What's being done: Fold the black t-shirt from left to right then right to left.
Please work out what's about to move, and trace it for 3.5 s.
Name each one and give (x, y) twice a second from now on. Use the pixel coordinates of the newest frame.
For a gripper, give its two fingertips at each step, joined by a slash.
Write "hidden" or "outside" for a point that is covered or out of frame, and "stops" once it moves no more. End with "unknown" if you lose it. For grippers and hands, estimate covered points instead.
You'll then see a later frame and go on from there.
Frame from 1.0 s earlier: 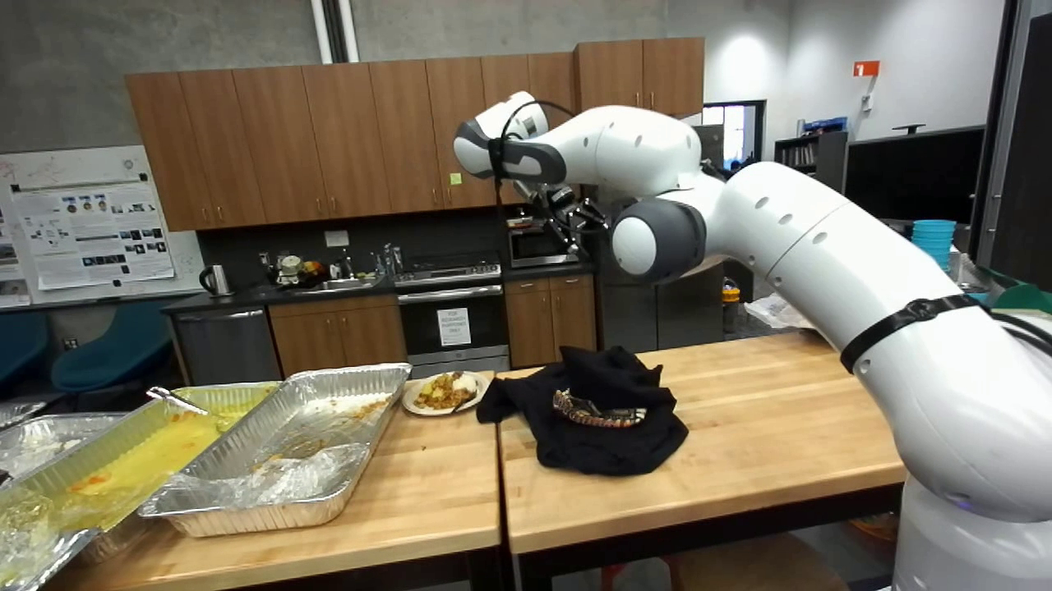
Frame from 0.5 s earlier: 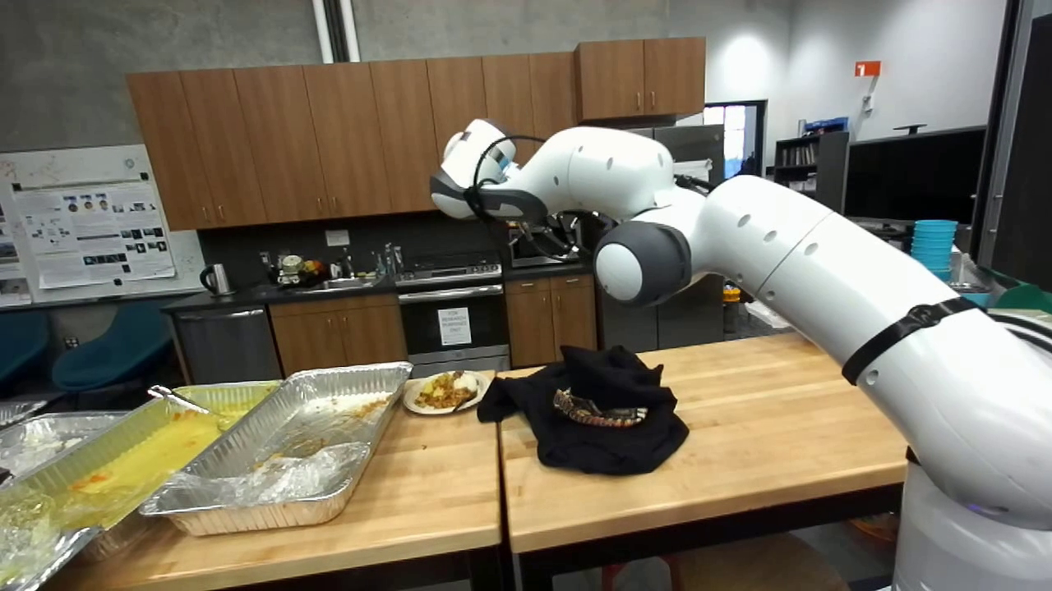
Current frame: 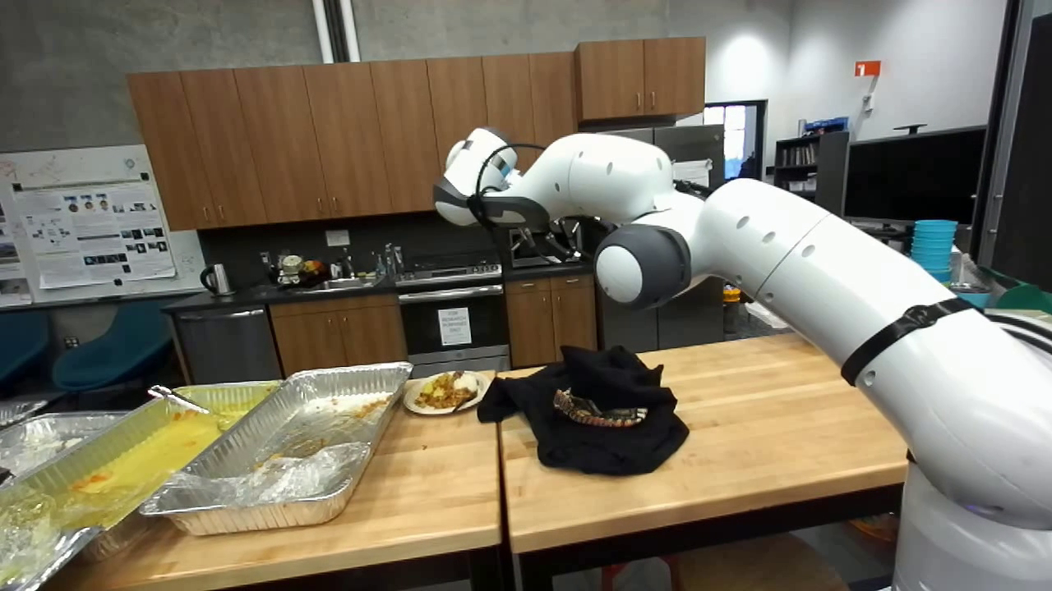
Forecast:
gripper: (609, 232)/(594, 260) (604, 257)/(593, 274) (583, 268)/(582, 276) (573, 272)/(580, 272) (581, 274)/(573, 282) (592, 275)/(570, 288) (601, 276)/(569, 292) (603, 282)/(569, 300)

